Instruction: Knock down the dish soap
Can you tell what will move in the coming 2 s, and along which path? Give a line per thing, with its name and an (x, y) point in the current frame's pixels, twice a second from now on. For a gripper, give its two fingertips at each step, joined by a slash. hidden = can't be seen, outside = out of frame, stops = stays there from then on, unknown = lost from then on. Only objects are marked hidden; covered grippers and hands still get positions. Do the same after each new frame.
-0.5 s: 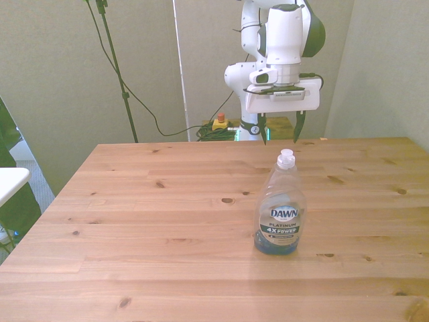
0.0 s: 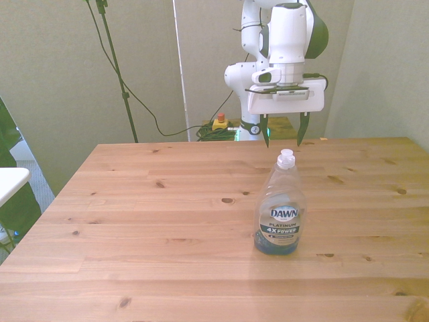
Dawn dish soap bottle: (280, 208) (280, 208) (280, 208) (282, 217) (280, 280)
robot gripper: (268, 148)/(298, 146) (267, 156)/(293, 157) (274, 184)/(289, 184) (277, 200)/(282, 201) (262, 223)/(265, 224)

